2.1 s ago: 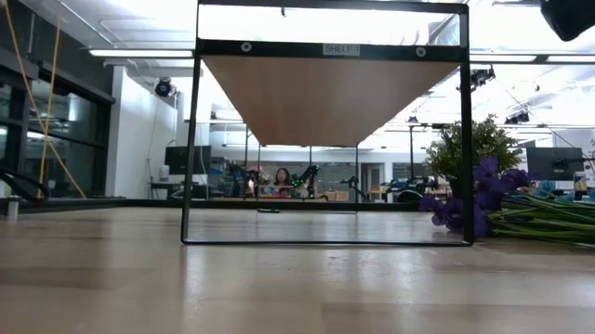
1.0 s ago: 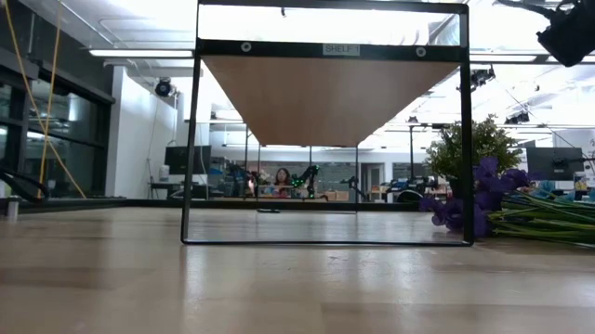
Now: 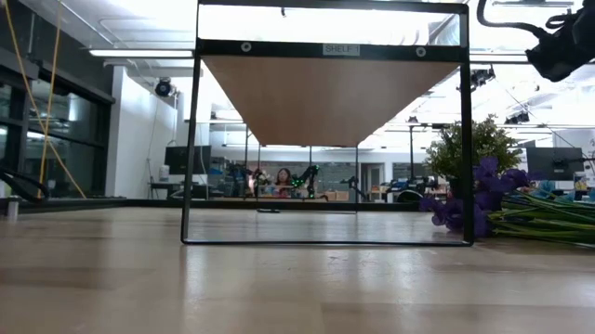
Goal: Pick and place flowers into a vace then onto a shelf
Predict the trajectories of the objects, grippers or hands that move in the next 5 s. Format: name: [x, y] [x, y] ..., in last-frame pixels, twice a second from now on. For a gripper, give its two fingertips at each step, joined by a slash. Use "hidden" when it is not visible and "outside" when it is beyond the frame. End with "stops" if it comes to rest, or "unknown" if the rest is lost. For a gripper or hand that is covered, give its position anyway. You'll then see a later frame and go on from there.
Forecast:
blue flower bunch: [578, 197] [578, 197] [578, 197] [578, 197] [578, 197] [582, 195] [573, 189] [564, 178] [556, 167] [519, 152] [491, 122]
robot's right gripper: outside outside outside outside outside outside outside outside outside [573, 157]/[573, 157] [515, 117]/[515, 117]

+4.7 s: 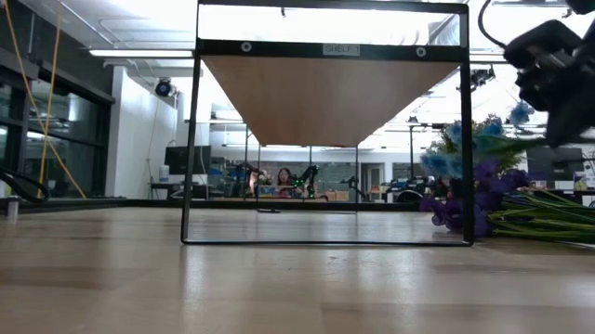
blue flower bunch: [504, 146] [482, 107] [463, 76] [455, 28] hidden hidden hidden hidden hidden hidden hidden
robot's right gripper: [551, 143]/[551, 143] [503, 106]/[503, 106] [477, 73]/[477, 73] [457, 8]/[457, 8] outside outside outside outside outside outside outside

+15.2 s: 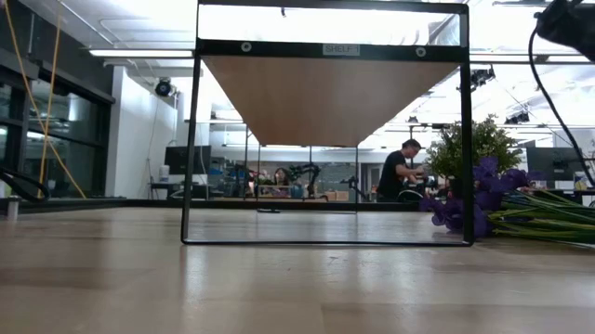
robot's right gripper: outside outside outside outside outside outside outside outside outside outside/[547, 7] [533, 3]/[547, 11]

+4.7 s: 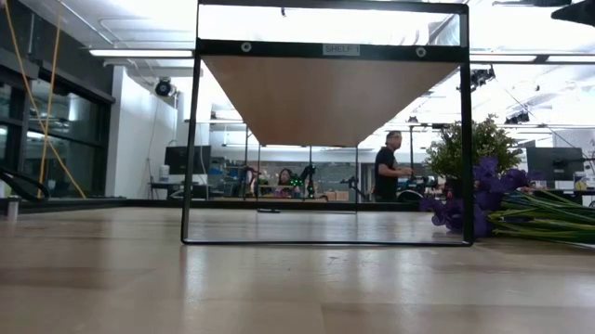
robot's right gripper: outside/[549, 9] [529, 1]/[542, 9] outside/[512, 6] outside/[509, 7] outside outside outside outside outside outside outside

